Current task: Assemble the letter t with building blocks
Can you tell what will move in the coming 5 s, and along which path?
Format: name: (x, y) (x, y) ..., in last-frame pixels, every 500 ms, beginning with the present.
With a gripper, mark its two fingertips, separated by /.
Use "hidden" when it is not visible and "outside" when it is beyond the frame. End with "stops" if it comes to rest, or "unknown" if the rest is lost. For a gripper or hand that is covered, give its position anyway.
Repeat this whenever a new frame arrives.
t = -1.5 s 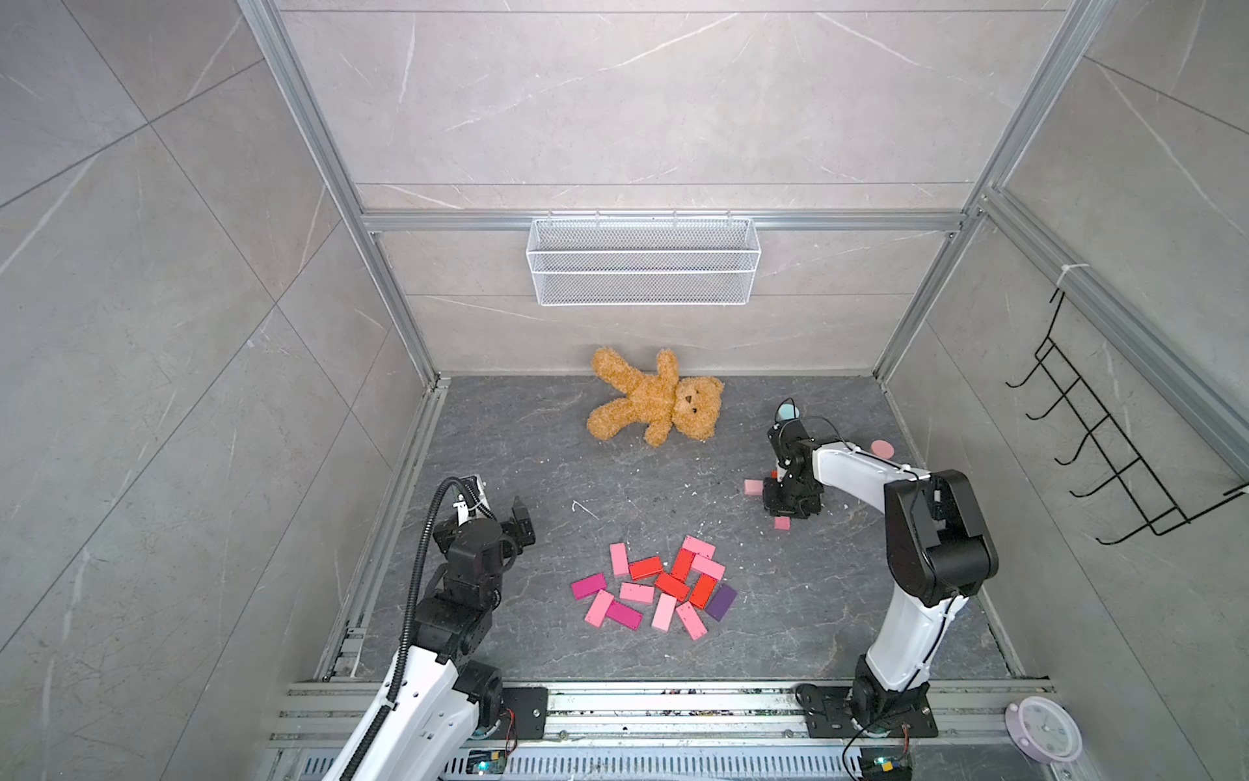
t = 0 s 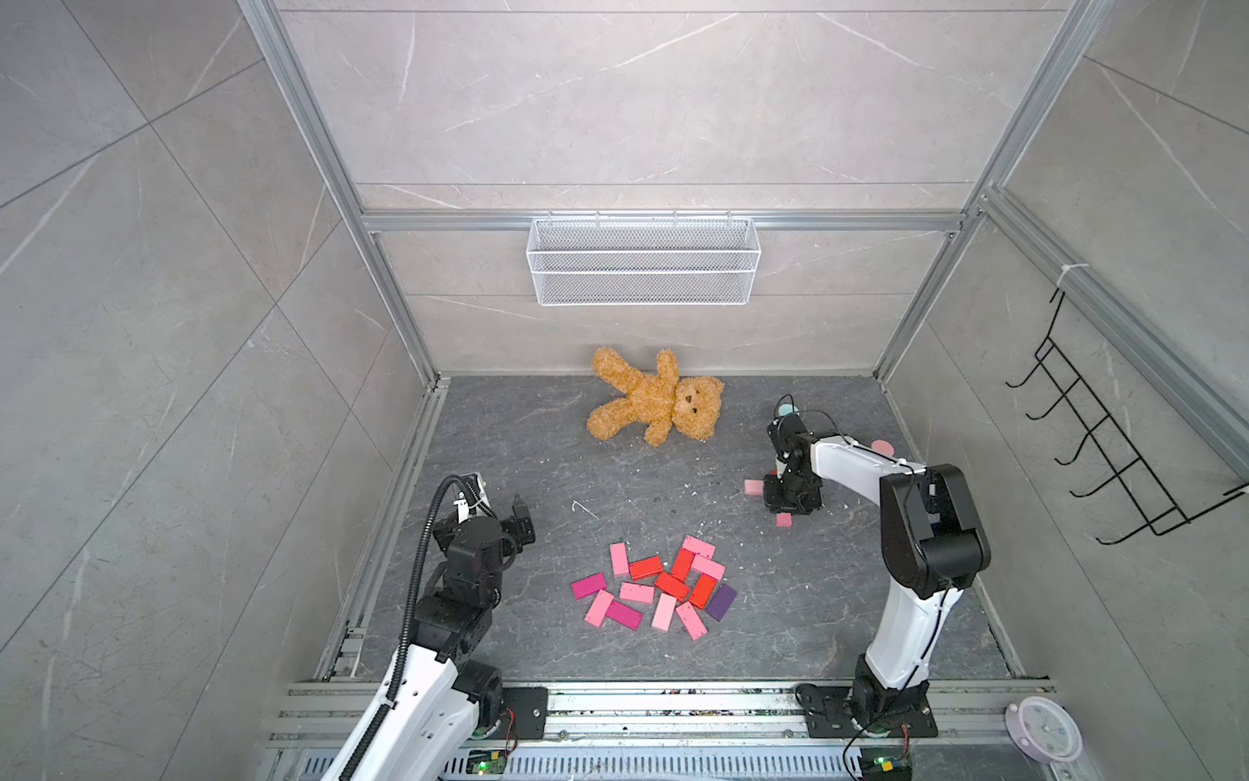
robot's right gripper: (775, 512)/(791, 513) (775, 512)/(791, 513) (775, 512)/(790, 512) (776, 511)/(790, 512) (776, 511)/(791, 511) (776, 510)/(791, 511) (776, 510)/(791, 510) (775, 509)/(790, 509) (766, 509)/(792, 511) (764, 501)/(803, 504) (742, 533)/(783, 532)

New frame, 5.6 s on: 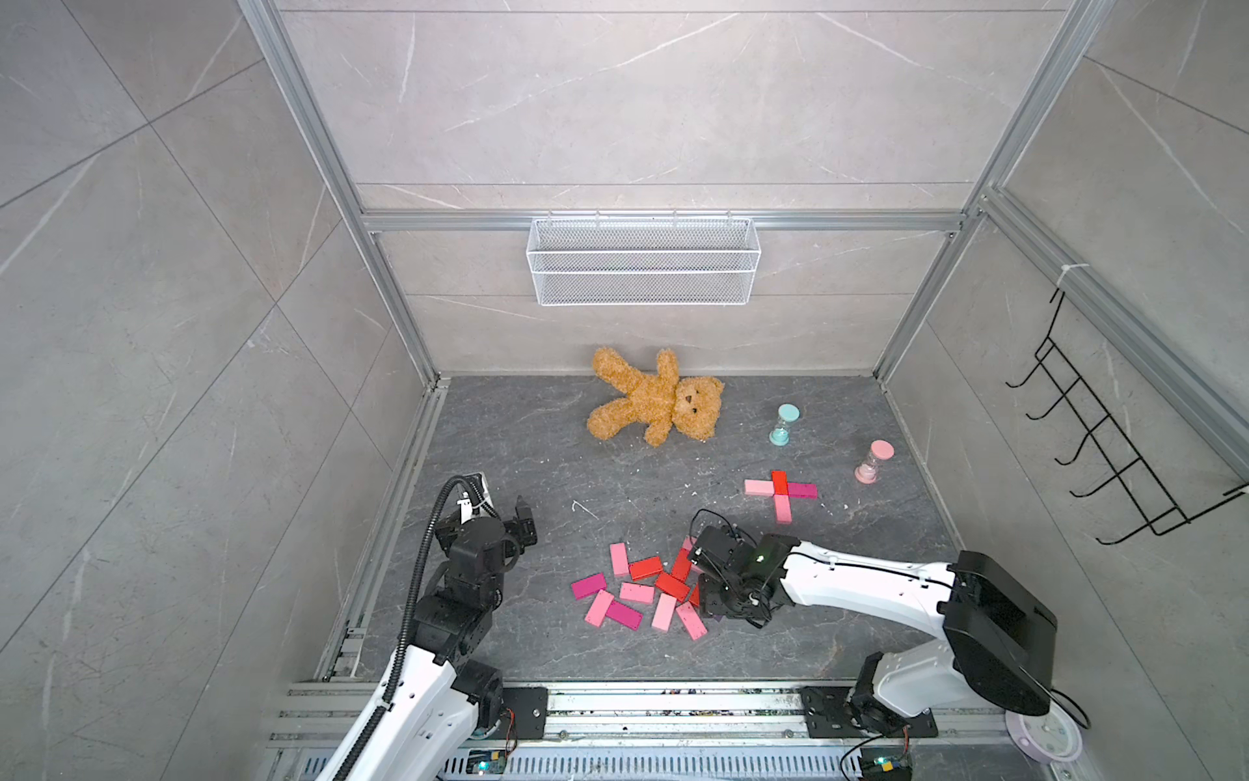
robot's right gripper: (704, 604)/(740, 606) (706, 599)/(736, 604) (716, 604)/(745, 608) (725, 608)/(748, 611) (749, 588)/(765, 589) (777, 542)/(793, 544) stops

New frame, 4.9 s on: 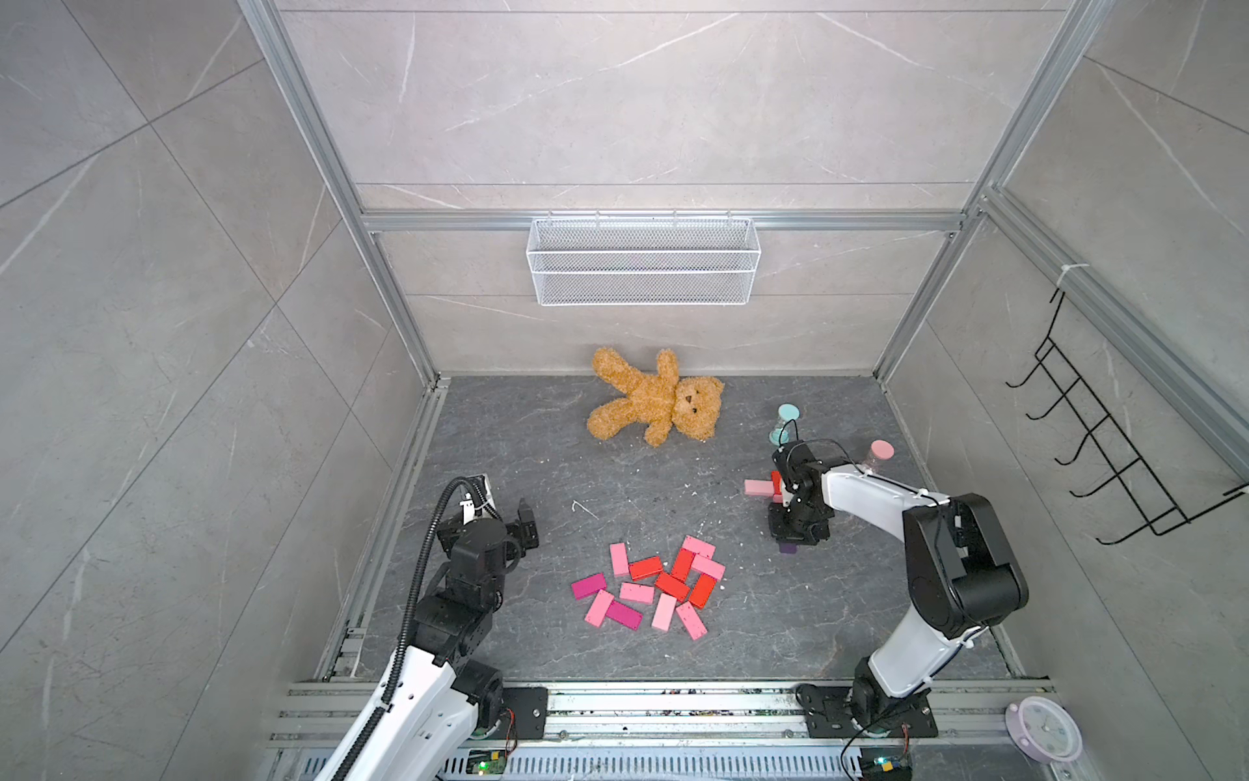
robot's right gripper: (779, 540)/(794, 541) (778, 539)/(793, 540) (773, 537)/(798, 539) (765, 524)/(801, 527) (730, 531)/(762, 528) (702, 619)/(734, 608) (682, 637)/(707, 622) (686, 629)/(698, 621) (699, 591)/(711, 581) (744, 517)/(756, 505) (779, 515)/(785, 500)

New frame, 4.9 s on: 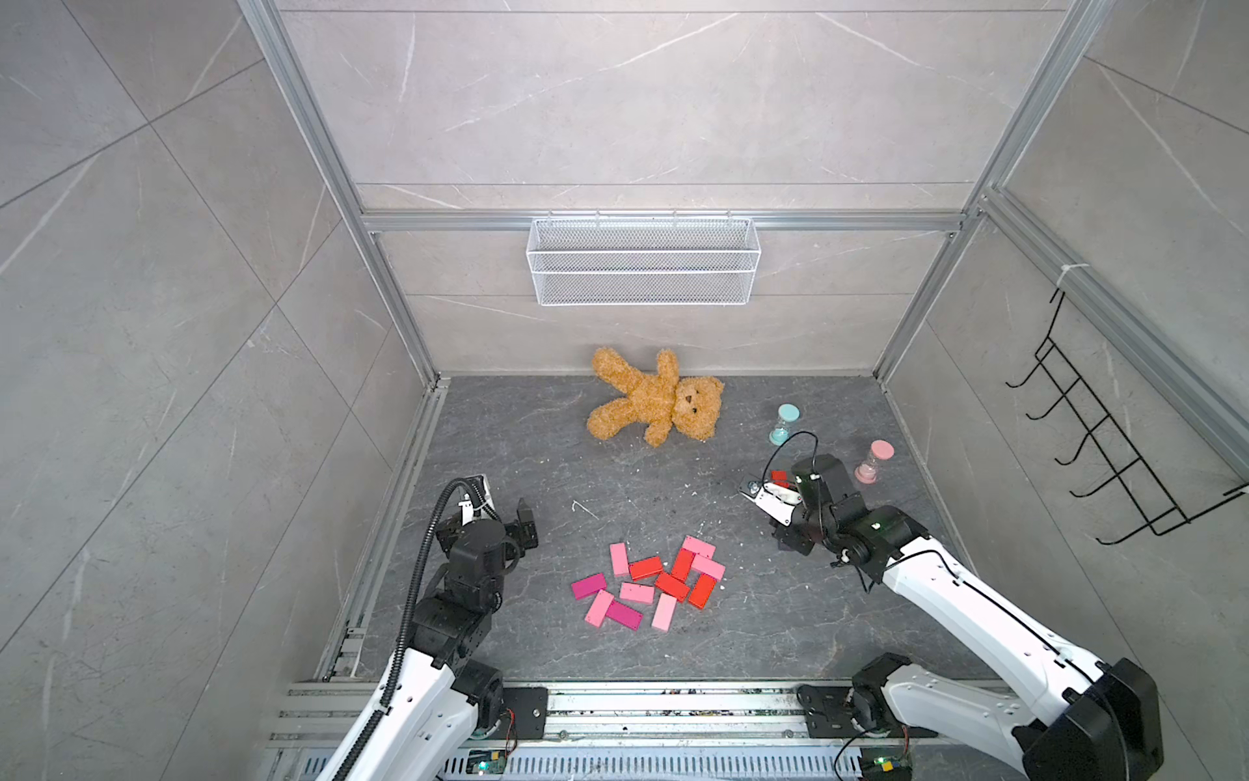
pink block: hidden (810, 515) (818, 526) (815, 535) (812, 539) (810, 541) (808, 541) (808, 541) hidden hidden (808, 543)
robot's right gripper: (774, 515)/(781, 501) (806, 519)/(808, 505) (825, 536)/(826, 521) (820, 541)/(821, 527) (820, 550)/(820, 536) stops

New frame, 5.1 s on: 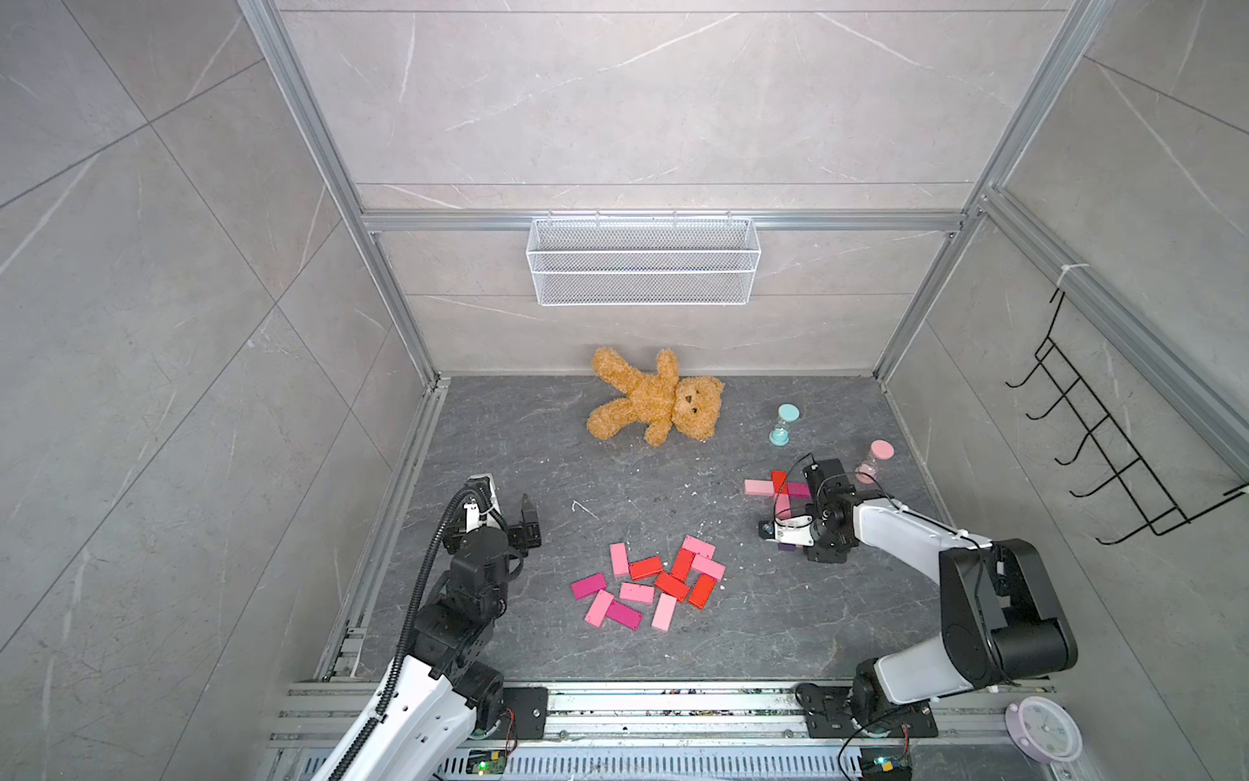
robot's left gripper: (468, 506)/(525, 498) (469, 505)/(526, 499) (469, 505)/(527, 499) (468, 505)/(526, 499) (467, 507)/(525, 501) (468, 507)/(526, 501) (468, 509)/(526, 503) (465, 507)/(523, 501) (463, 505)/(522, 500) (476, 502)/(534, 499) (504, 521)/(556, 520)
robot's right gripper: (814, 551)/(813, 534) (815, 550)/(814, 534) (814, 550)/(813, 535) (812, 552)/(811, 536) (810, 555)/(809, 531) (802, 545)/(805, 513) (791, 508)/(804, 472) (768, 469)/(808, 439) (747, 473)/(790, 463) (738, 518)/(776, 510) (731, 543)/(760, 535)

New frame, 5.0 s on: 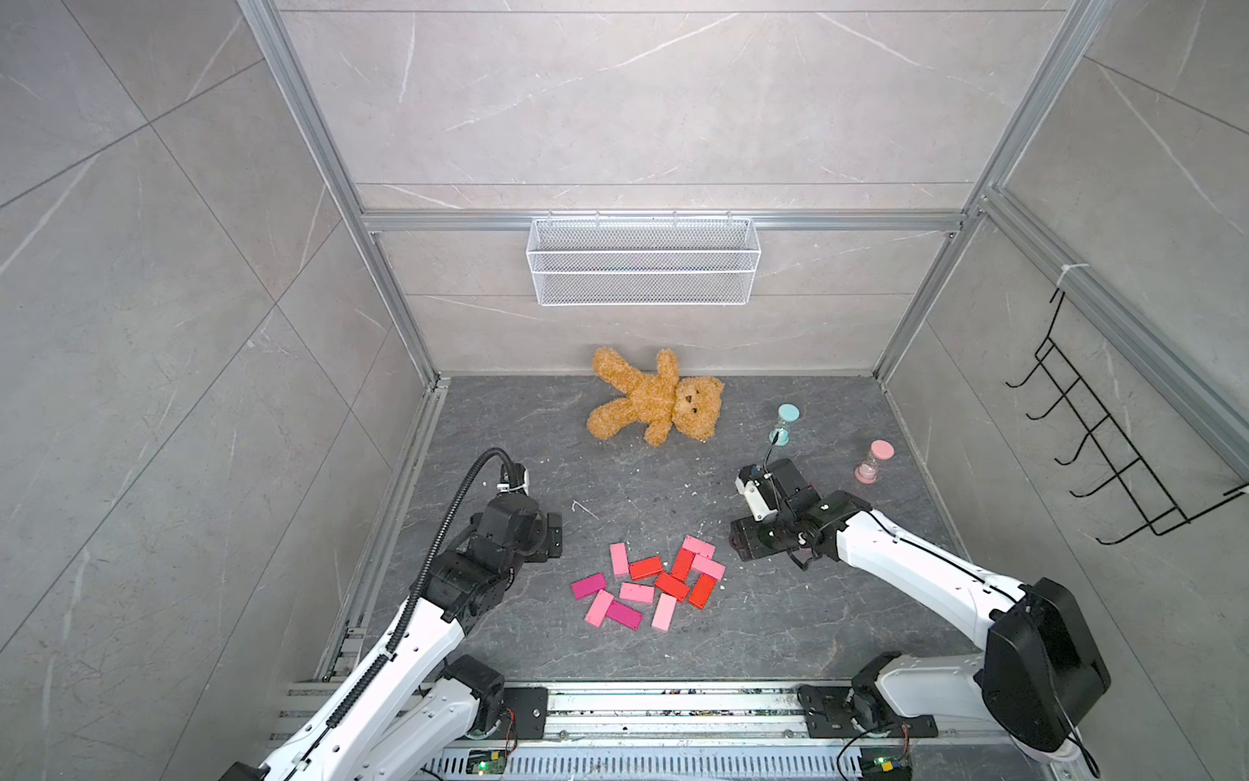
robot's right gripper: (731, 543)/(761, 534) (711, 558)/(733, 548) (697, 552)/(718, 541) (694, 551)/(714, 540) (693, 547)/(713, 537) (692, 553)/(709, 544) (692, 534)/(705, 530) (679, 491)/(693, 489) stops

